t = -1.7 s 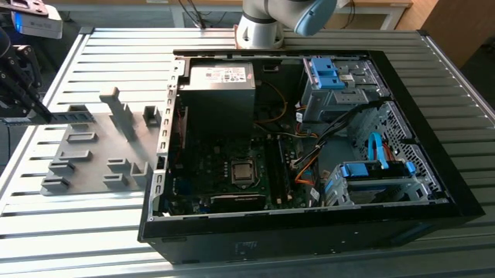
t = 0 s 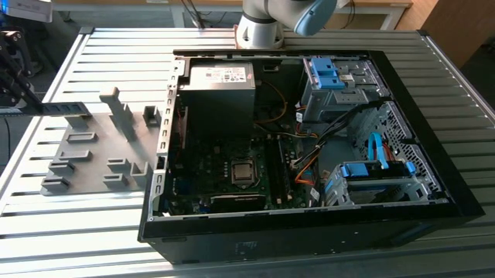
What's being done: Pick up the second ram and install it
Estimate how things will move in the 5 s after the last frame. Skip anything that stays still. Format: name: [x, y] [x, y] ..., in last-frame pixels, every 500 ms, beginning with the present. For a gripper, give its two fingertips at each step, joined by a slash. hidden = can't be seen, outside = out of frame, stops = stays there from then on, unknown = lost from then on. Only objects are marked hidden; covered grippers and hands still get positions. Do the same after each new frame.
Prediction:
blue RAM stick: [39, 109] [35, 105] [31, 101] [28, 98] [24, 94] [20, 89] [15, 85] [13, 82] [12, 80] [17, 80] [25, 80]
gripper: [38, 111]/[37, 113] [35, 107]/[34, 109] [32, 104]/[31, 106] [28, 100]/[27, 102] [25, 96]/[24, 98] [21, 92]/[19, 94] [17, 88]/[16, 90] [13, 84]/[12, 86] [13, 83]/[12, 86] [17, 83]/[16, 85] [26, 83]/[25, 85]

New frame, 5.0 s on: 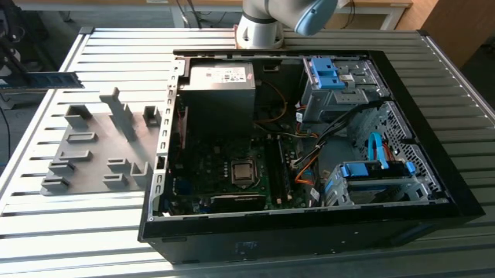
blue RAM stick: [25, 80] [30, 80] [34, 80] [40, 80] [46, 80] [51, 80] [55, 80] [58, 80] [62, 80] [66, 80] [71, 80]
gripper: [26, 83]/[25, 85] [31, 83]/[30, 85] [36, 83]/[35, 85] [41, 83]/[40, 85] [47, 83]/[46, 85] [52, 83]/[51, 85] [57, 83]/[56, 85] [61, 83]/[60, 85] [64, 83]/[63, 85] [68, 83]/[67, 85] [72, 83]/[71, 85]

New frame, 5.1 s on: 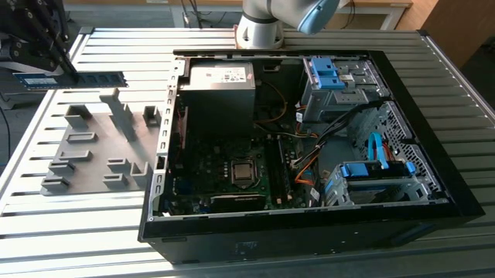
blue RAM stick: [72, 80] [81, 80] [90, 80] [101, 80] [112, 80] [121, 79] [131, 79] [144, 79] [157, 79] [170, 79] [183, 78]
gripper: [73, 83]/[72, 85] [81, 83]/[80, 85] [91, 83]/[90, 85] [102, 83]/[101, 85] [112, 83]/[111, 85] [122, 83]/[121, 85] [131, 83]/[131, 84] [143, 82]/[143, 84] [153, 82]/[153, 84] [166, 82]/[165, 84] [179, 82]/[179, 84]

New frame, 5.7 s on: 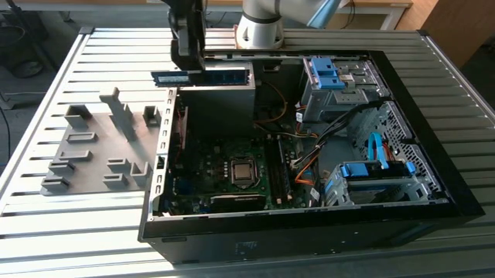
blue RAM stick: [200, 78] [212, 78] [224, 77] [235, 77] [250, 77] [263, 77] [275, 77] [283, 77] [287, 77] stops
gripper: [196, 82]/[196, 84] [208, 82]/[207, 84] [220, 82]/[220, 83] [232, 81]/[232, 83] [245, 81]/[245, 83] [257, 81]/[258, 83] [270, 81]/[271, 83] [281, 81]/[282, 83] stops

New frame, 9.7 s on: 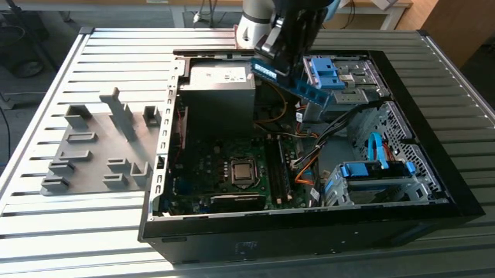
blue RAM stick: [288, 82] [288, 83] [288, 84] [288, 85] [288, 86] [288, 87] [287, 89] [286, 90] stops

